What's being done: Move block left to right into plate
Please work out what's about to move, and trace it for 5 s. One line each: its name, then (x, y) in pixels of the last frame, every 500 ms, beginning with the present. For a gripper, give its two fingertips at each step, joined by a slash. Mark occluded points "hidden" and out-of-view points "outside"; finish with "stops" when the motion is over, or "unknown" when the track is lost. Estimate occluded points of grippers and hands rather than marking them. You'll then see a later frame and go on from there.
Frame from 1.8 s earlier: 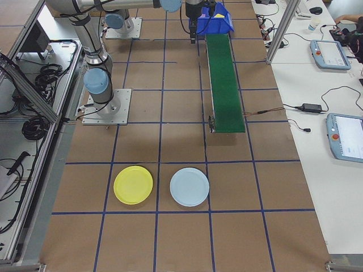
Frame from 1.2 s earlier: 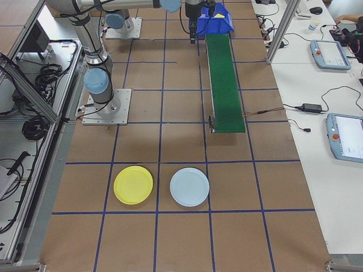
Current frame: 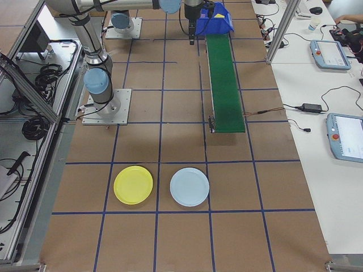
purple cube: hidden hidden hidden hidden hidden hidden hidden (216, 20) (216, 30) (216, 34) (217, 38)
right gripper: (203, 9)/(203, 6) (204, 12)/(204, 8) (204, 15)/(204, 11) (204, 17)/(204, 13) (205, 18)/(205, 14) (204, 15)/(204, 11) (207, 16)/(207, 11) (213, 22)/(213, 17) (212, 32)/(212, 26) (213, 23)/(213, 18) (214, 14)/(214, 9)

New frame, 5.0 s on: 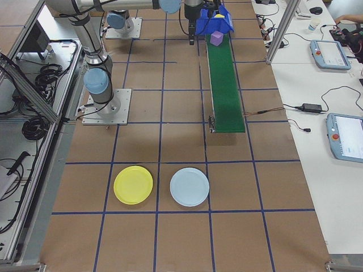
purple cube: (217, 38) (217, 41) (217, 45) (218, 48) (219, 51) (219, 54) (220, 58) (220, 62) (221, 65) (221, 69) (222, 73)
yellow cube: (219, 19) (219, 19) (219, 19) (219, 19) (219, 19) (219, 18) (220, 16) (222, 14) (226, 1) (221, 16) (217, 31)
left gripper: (192, 45)/(192, 40) (192, 45)/(192, 40) (192, 45)/(192, 40) (192, 45)/(192, 40) (192, 45)/(192, 40) (192, 45)/(192, 40) (194, 45)/(194, 41) (196, 47)/(196, 42) (210, 56)/(210, 50) (218, 76)/(218, 69) (226, 95)/(226, 88)
right gripper: (214, 14)/(214, 9) (216, 13)/(216, 8) (217, 14)/(217, 9) (216, 16)/(216, 12) (216, 18)/(216, 13) (216, 18)/(216, 14) (217, 17)/(217, 13) (218, 16)/(218, 11) outside outside (213, 31)/(213, 25)

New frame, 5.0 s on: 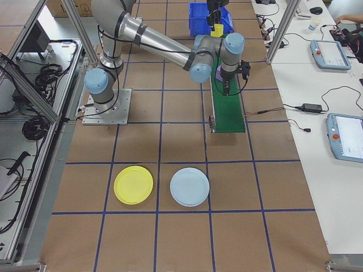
purple cube: (222, 73) (222, 77) (223, 81) (223, 85) (224, 89) (225, 93) (225, 96) (226, 101) (226, 105) (214, 133) (196, 169)
yellow cube: (217, 31) (217, 34) (218, 37) (218, 41) (219, 44) (219, 47) (220, 50) hidden hidden hidden (222, 65)
left gripper: (226, 95)/(226, 88) (226, 98)/(226, 91) (227, 101)/(227, 93) (227, 102)/(227, 94) (227, 100)/(226, 92) (227, 101)/(226, 93) (228, 104)/(227, 95) (229, 108)/(228, 99) (229, 111)/(228, 103) (217, 139)/(216, 130) (200, 176)/(200, 165)
right gripper: (213, 31)/(213, 26) (209, 23)/(209, 18) (205, 14)/(205, 10) outside outside outside outside outside outside outside outside

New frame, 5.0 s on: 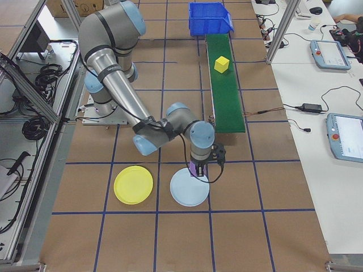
purple cube: (196, 168) (194, 174) (191, 181) (189, 185) stops
yellow cube: (222, 65) (222, 68) (223, 72) (224, 76) (224, 80) (224, 85) (225, 89) (225, 93) (225, 95) stops
left gripper: (200, 176)/(200, 165) (203, 173)/(203, 163) (207, 170)/(206, 161) (212, 160)/(211, 151) (223, 126)/(223, 118) (228, 109)/(228, 101) (229, 105)/(228, 96) (230, 100)/(229, 92) (229, 102)/(228, 93) stops

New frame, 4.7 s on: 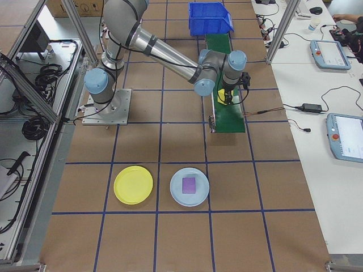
yellow cube: (225, 97) (225, 98) (224, 99) (225, 99) (213, 110) (182, 138) (151, 167) (130, 178) (122, 183) (127, 185) (131, 185)
left gripper: (228, 104)/(227, 95) (227, 104)/(226, 95) (227, 105)/(226, 96) (227, 104)/(227, 96) (214, 117)/(214, 108) (178, 149)/(180, 139) (143, 180)/(146, 170) (128, 188)/(129, 175) (124, 191)/(124, 177) (128, 192)/(128, 178) (130, 193)/(130, 177)

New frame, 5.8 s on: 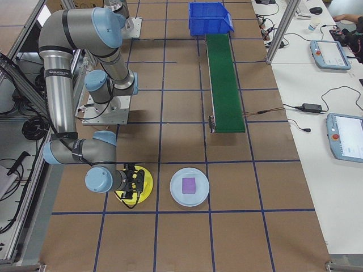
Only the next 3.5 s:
left gripper: (134, 193)/(134, 176) (156, 170)/(155, 158) (173, 143)/(172, 135) (180, 107)/(179, 100) (187, 71)/(187, 65) (191, 53)/(191, 48) (193, 48)/(193, 43) (194, 43)/(194, 39)

